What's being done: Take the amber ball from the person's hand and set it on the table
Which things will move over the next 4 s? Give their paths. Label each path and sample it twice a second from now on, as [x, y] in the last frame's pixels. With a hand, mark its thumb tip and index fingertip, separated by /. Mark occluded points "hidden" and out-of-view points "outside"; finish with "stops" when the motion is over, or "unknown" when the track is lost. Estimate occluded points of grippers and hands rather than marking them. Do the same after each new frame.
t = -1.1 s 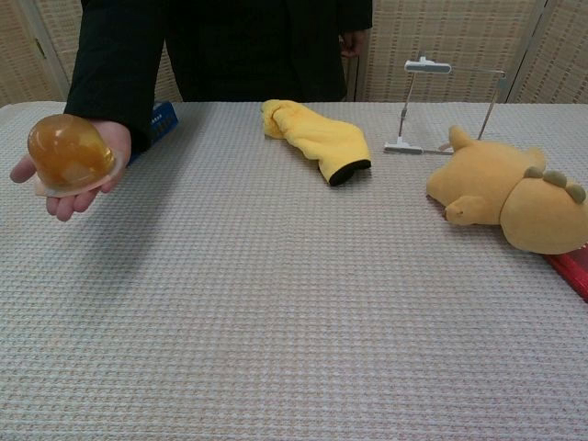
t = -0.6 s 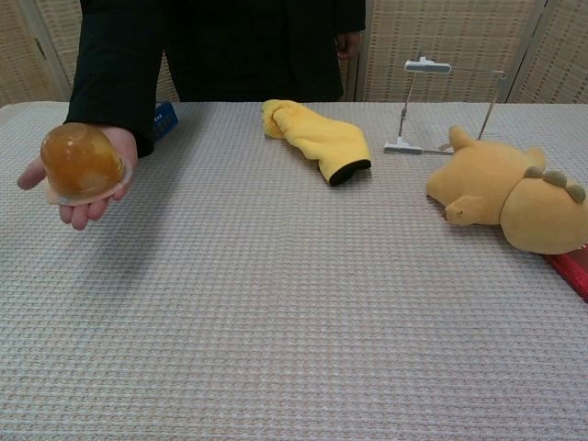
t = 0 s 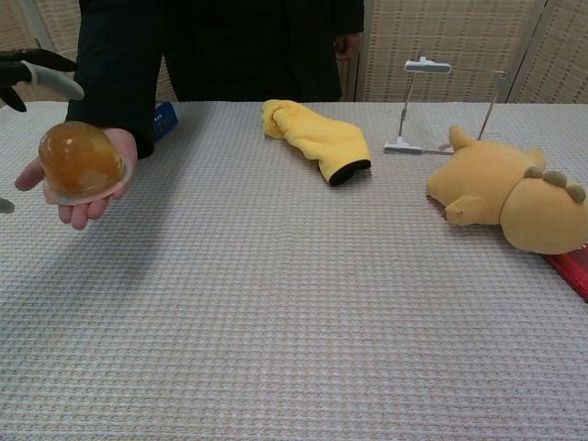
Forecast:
amber jelly ball: [84, 163] [84, 166] [92, 169] [77, 154] [47, 169] [49, 253] [99, 285] [119, 304] [121, 308]
robot hand: [13, 208]/[81, 96] [70, 203]/[127, 123] [88, 196]/[123, 145] [75, 180]/[107, 128] [41, 198]/[79, 141] [36, 283]/[86, 224] [83, 313]/[134, 263] [54, 309]/[110, 245] outside
human hand on the left: [18, 186]/[65, 221] [20, 188]/[66, 225] [26, 194]/[78, 228] [30, 195]/[88, 226] [37, 192]/[92, 221] [51, 186]/[102, 217] [55, 178]/[108, 198] [64, 173]/[101, 177] [65, 181]/[116, 183]

